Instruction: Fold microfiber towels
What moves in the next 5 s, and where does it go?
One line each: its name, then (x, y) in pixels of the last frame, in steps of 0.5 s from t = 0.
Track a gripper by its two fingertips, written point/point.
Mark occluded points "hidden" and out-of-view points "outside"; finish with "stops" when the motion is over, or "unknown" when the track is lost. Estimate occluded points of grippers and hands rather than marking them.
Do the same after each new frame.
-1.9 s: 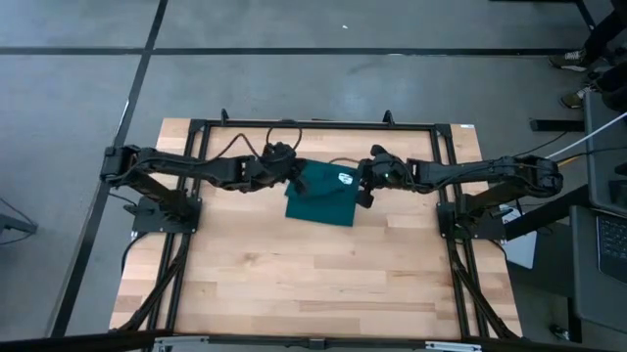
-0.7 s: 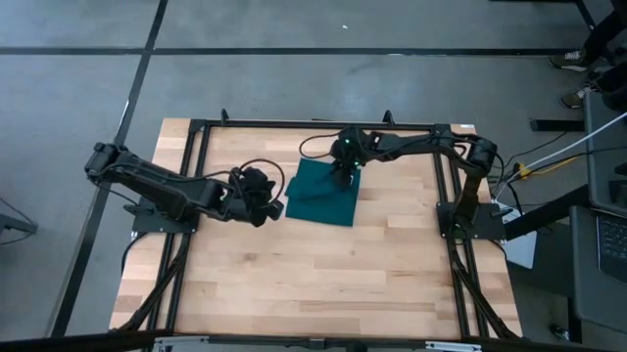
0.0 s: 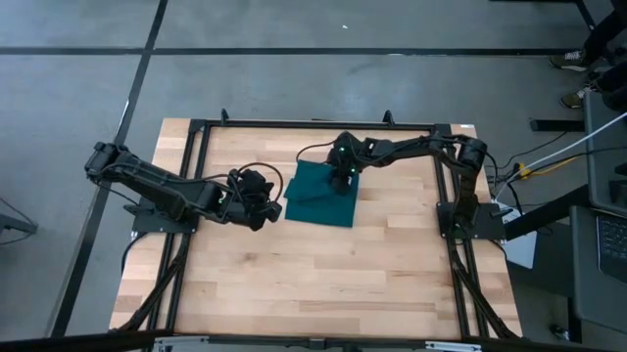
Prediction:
robot's left gripper: (274, 184)/(274, 185) (273, 184)/(274, 185) (273, 184)/(273, 184) (275, 190)/(275, 190) (284, 195)/(284, 196) (289, 192)/(289, 193) (292, 206)/(293, 208) (283, 217)/(282, 220) (295, 222)/(294, 226) (297, 226)/(295, 230) (294, 219)/(293, 223)
robot's right gripper: (329, 181)/(331, 175) (327, 177)/(327, 177) (348, 173)/(348, 173) (351, 166)/(354, 161) (358, 201)/(360, 195) (356, 196)/(359, 190) (358, 224)/(360, 221) (361, 232)/(362, 227) (352, 232)/(352, 223) (348, 237)/(348, 229) (347, 236)/(348, 228)

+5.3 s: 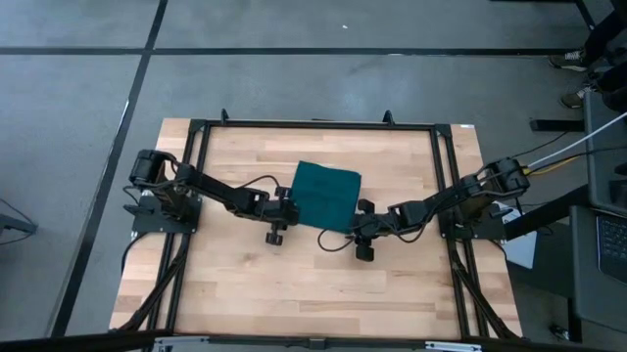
teal microfiber towel: (324, 197) (323, 198) (320, 201) (317, 204) (319, 204) (324, 203) (328, 204) (319, 241) (319, 227) (319, 223) (320, 233)
robot's left gripper: (294, 217)/(293, 221) (294, 222)/(293, 227) (294, 227)/(293, 232) (292, 228)/(291, 232) (292, 245)/(292, 245) (303, 216)/(303, 216) (298, 193)/(298, 193) (298, 223)/(298, 223) (290, 198)/(290, 198) (295, 192)/(295, 192) (293, 212)/(293, 212)
robot's right gripper: (347, 237)/(347, 230) (346, 231)/(347, 223) (350, 232)/(350, 225) (345, 234)/(345, 232) (350, 253)/(350, 253) (347, 233)/(347, 232) (361, 204)/(361, 204) (360, 249)/(360, 248) (355, 221)/(356, 221) (356, 213)/(356, 212) (357, 233)/(357, 233)

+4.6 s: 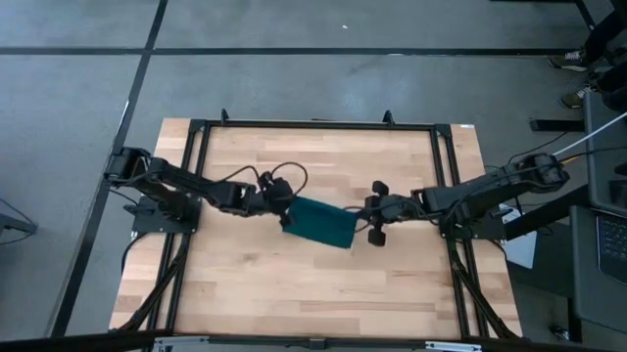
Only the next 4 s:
teal microfiber towel: (319, 222) (320, 235) (311, 229) stops
robot's left gripper: (295, 195)/(295, 195) (292, 214)/(292, 214) (289, 229)/(290, 231) (296, 227)/(296, 228) (294, 220)/(294, 220) (265, 197)/(265, 197) (263, 184)/(263, 184) (251, 176)/(251, 176) (242, 176)/(242, 176)
robot's right gripper: (356, 216)/(356, 216) (355, 235)/(355, 234) (350, 252)/(350, 245) (330, 237)/(330, 236) (330, 246)/(330, 245) (385, 214)/(385, 212) (387, 212)/(387, 211) (390, 206)/(391, 204) (398, 212)/(398, 212)

